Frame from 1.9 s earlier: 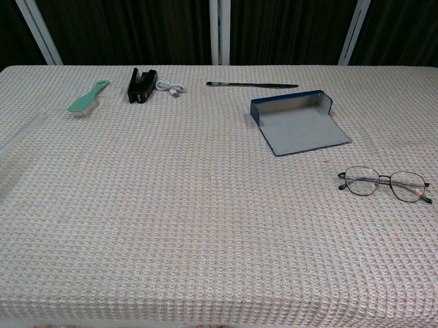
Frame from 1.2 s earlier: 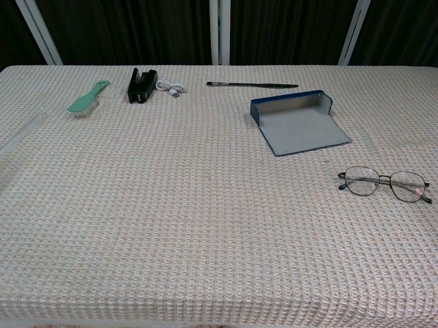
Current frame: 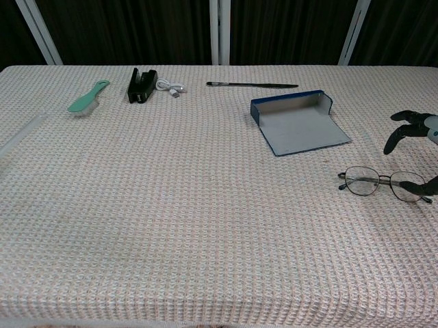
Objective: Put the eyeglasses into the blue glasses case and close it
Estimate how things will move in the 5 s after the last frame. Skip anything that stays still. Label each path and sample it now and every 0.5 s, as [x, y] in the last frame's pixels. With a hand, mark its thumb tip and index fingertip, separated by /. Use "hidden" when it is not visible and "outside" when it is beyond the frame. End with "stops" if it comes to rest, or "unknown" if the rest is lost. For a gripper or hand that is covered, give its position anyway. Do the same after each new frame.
thin-framed eyeglasses: [385, 184] [385, 184] [385, 184] [385, 184] [385, 183] [383, 180] [379, 163] [359, 132] [333, 117] [311, 117] [298, 118]
five-fingered robot hand: [400, 184]/[386, 152] [390, 182]/[378, 161] [381, 181]/[375, 169] [380, 181]/[376, 175] [381, 180]/[379, 175] [381, 175]/[380, 171] [377, 159]/[377, 155] [359, 128]/[358, 124] [333, 115]/[332, 110] [312, 114]/[310, 110] [298, 115]/[296, 111]

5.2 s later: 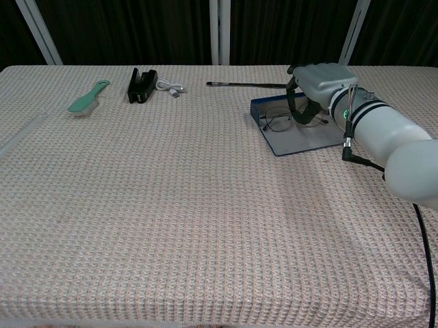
thin-framed eyeglasses: [294, 117] [292, 117] [292, 117] [292, 117] [292, 117] [292, 117] [292, 117] [291, 116] [289, 113] stops
five-fingered robot hand: [294, 114]/[293, 111] [294, 113]/[289, 104] [300, 109]/[287, 85] [335, 121]/[307, 100] [332, 125]/[304, 110] [325, 125]/[299, 119] [315, 121]/[292, 118] [311, 119]/[291, 118] [307, 118]/[284, 108] [302, 115]/[281, 106] [304, 115]/[286, 115]

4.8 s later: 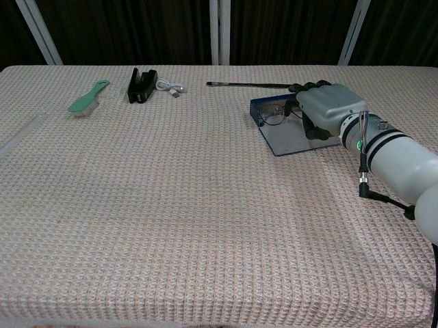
thin-framed eyeglasses: [287, 111] [286, 110] [283, 109] [283, 109] [283, 109] [283, 109] [282, 108] [281, 107] [277, 103] [274, 100] [273, 97]
blue glasses case: [298, 123] [298, 123] [294, 123] [294, 123] [294, 123] [294, 123] [293, 122] [292, 121] [287, 113] [282, 108] [279, 104]
five-fingered robot hand: [305, 115]/[287, 115] [302, 115]/[285, 114] [298, 117]/[280, 113] [317, 119]/[291, 94] [342, 159]/[315, 105] [326, 154]/[301, 103] [321, 150]/[297, 105] [315, 147]/[292, 106] [308, 136]/[289, 109] [300, 131]/[284, 113] [296, 124]/[286, 119]

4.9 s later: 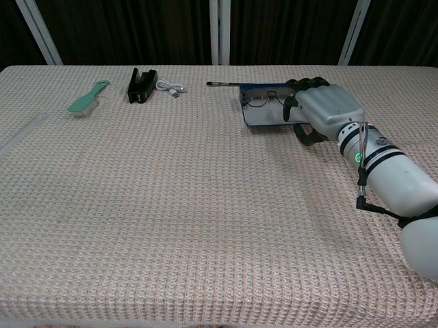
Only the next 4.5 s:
thin-framed eyeglasses: [272, 97] [273, 99] [282, 122] [297, 138] [298, 143] [290, 146] [280, 146] [272, 146] hidden hidden
blue glasses case: [279, 105] [278, 104] [285, 125] [300, 137] [300, 139] [291, 141] [281, 142] [272, 143] stops
five-fingered robot hand: [296, 126]/[286, 120] [294, 116]/[285, 118] [307, 106]/[300, 121] [324, 111]/[315, 124] [324, 106]/[315, 121] [299, 103]/[292, 118] [287, 106]/[279, 120] [272, 114]/[261, 106] [277, 103]/[262, 47] outside

